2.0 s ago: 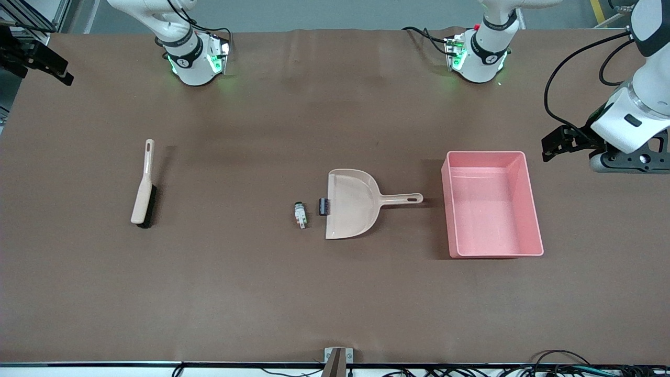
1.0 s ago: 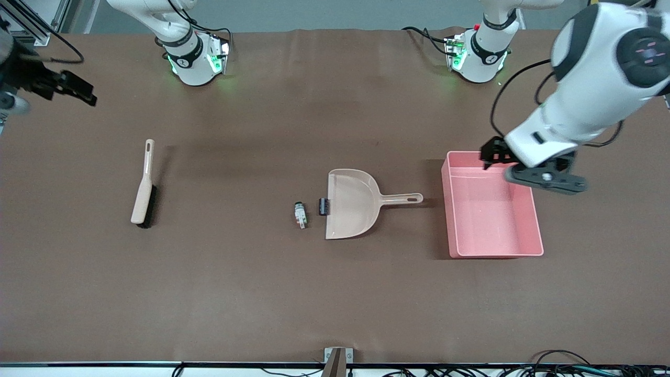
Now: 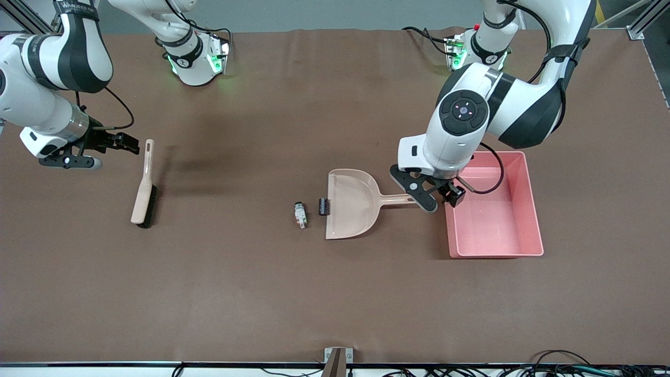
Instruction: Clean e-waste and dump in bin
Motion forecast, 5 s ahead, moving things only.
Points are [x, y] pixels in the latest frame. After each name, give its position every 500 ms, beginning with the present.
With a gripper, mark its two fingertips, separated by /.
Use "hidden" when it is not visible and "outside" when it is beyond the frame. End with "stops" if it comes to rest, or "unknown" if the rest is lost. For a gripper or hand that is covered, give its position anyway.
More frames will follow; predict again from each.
robot's left gripper: [418, 177]/[443, 201] [420, 180]/[436, 208] [411, 182]/[419, 210] [399, 180]/[401, 207] [398, 184]/[400, 208] [391, 187]/[392, 211] [390, 187]/[390, 210] [388, 186]/[388, 208] [389, 186]/[390, 207] [390, 188]/[391, 206] [391, 192]/[391, 208]
robot's right gripper: [105, 150]/[136, 151] [114, 151]/[143, 151] [123, 150]/[151, 149] [132, 161]/[158, 160] [136, 165]/[160, 164] [138, 166]/[159, 165] [141, 168]/[156, 167] [145, 168]/[153, 167] stops

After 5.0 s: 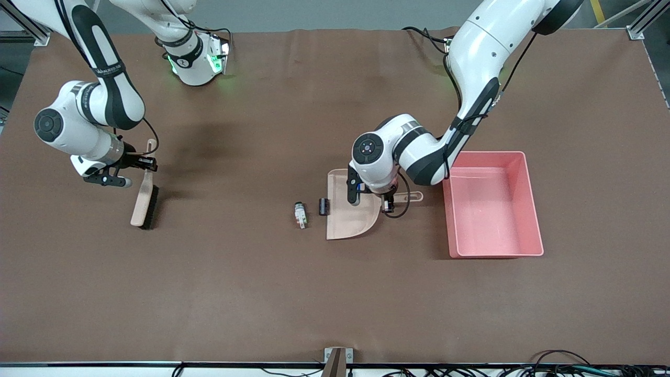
beige hand brush with black bristles: [146, 190] [156, 190] [177, 190] [230, 180] [268, 188] [280, 191] [288, 192] [295, 194] [305, 192] [318, 189] [327, 186]
black cylindrical capacitor: [323, 206] [323, 206] [323, 206] [323, 206] [323, 206] [322, 206] [322, 206] [321, 206] [327, 206] [344, 207] [368, 207]
white and orange electronic switch: [300, 215] [300, 215] [300, 215] [300, 215] [300, 215] [302, 215] [304, 215] [305, 215] [315, 212] [327, 210] [336, 210]
robot's right gripper: [147, 167]/[154, 168] [148, 168]/[155, 169] [173, 167]/[180, 167] [229, 155]/[236, 155] [271, 161]/[278, 162] [290, 173]/[297, 174] [290, 175]/[297, 175] [294, 174]/[302, 174] [303, 172]/[311, 172] [316, 169]/[323, 169] [325, 165]/[332, 165]

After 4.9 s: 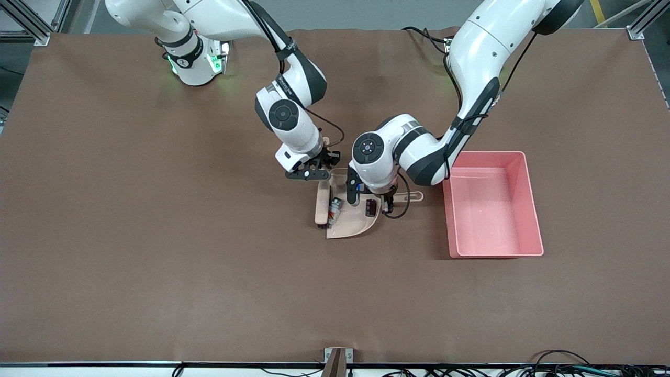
beige hand brush with black bristles: [325, 186] [335, 185] [324, 193] [277, 192] [206, 188] [154, 181] [148, 181] [152, 185] stops
beige dustpan: [360, 203] [360, 203] [360, 203] [356, 204] [358, 207] [398, 216] [463, 223] [517, 218] [541, 204] [550, 198] [558, 197]
black cylindrical capacitor: [371, 207] [359, 207] [367, 208] [358, 209] [360, 213] [406, 219] [475, 221] [527, 216] [546, 206] [544, 201] [517, 200]
white and orange electronic switch: [334, 210] [346, 209] [345, 209] [341, 209] [343, 212] [384, 220] [449, 227] [504, 222] [528, 209] [531, 204] [514, 209]
robot's left gripper: [390, 196]/[390, 206] [390, 196]/[390, 206] [390, 196]/[391, 206] [388, 198]/[389, 207] [384, 199]/[385, 209] [424, 206]/[426, 217] [502, 203]/[508, 215] [561, 197]/[567, 209] [587, 184]/[592, 195] [588, 181]/[592, 192] [603, 182]/[607, 194]
robot's right gripper: [322, 166]/[330, 166] [335, 165]/[342, 165] [323, 173]/[331, 173] [287, 175]/[295, 176] [214, 164]/[221, 164] [144, 157]/[151, 158] [149, 160]/[156, 161] [154, 165]/[161, 166] [146, 164]/[166, 167] [131, 166]/[157, 170] [86, 150]/[117, 155]

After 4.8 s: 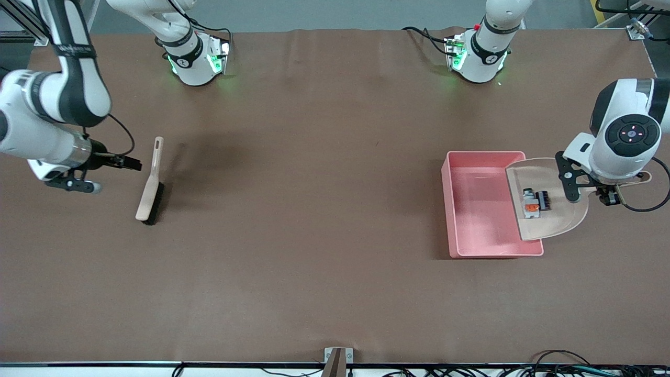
beige dustpan: [556, 196] [560, 197] [543, 204] [482, 201] [410, 197] [371, 197] [366, 198] stops
black cylindrical capacitor: [543, 200] [488, 199] [463, 197] hidden hidden [458, 196] [459, 201] [458, 195] stops
white and orange electronic switch: [531, 203] [496, 215] [484, 219] stops
robot's left gripper: [598, 182]/[602, 193] [602, 183]/[605, 195] [602, 192]/[606, 204] [524, 193]/[526, 205] [436, 187]/[437, 198] [395, 187]/[396, 197] [395, 190]/[396, 199] [395, 191]/[396, 201] [395, 188]/[396, 202] [396, 188]/[399, 215] [449, 205]/[474, 233]
robot's right gripper: [110, 162]/[138, 167] [58, 129]/[93, 134] [19, 112]/[60, 116] [19, 113]/[62, 116] outside/[45, 114] outside/[18, 118] outside/[31, 106] outside/[33, 111] [1, 108]/[50, 112] [7, 106]/[55, 110] [7, 102]/[55, 107]

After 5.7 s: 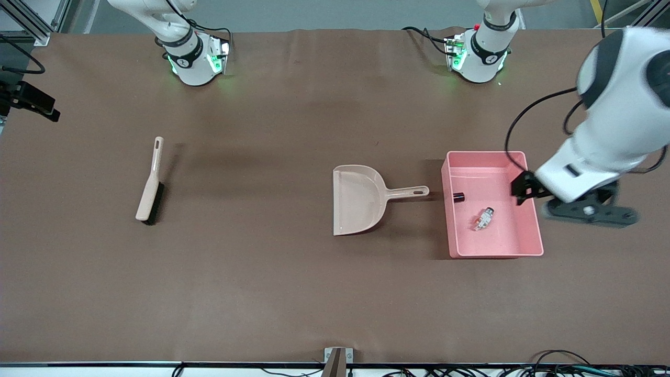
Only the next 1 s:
robot's left gripper: [519, 203]/[565, 209] [563, 164]/[608, 162] [547, 131]/[592, 133]

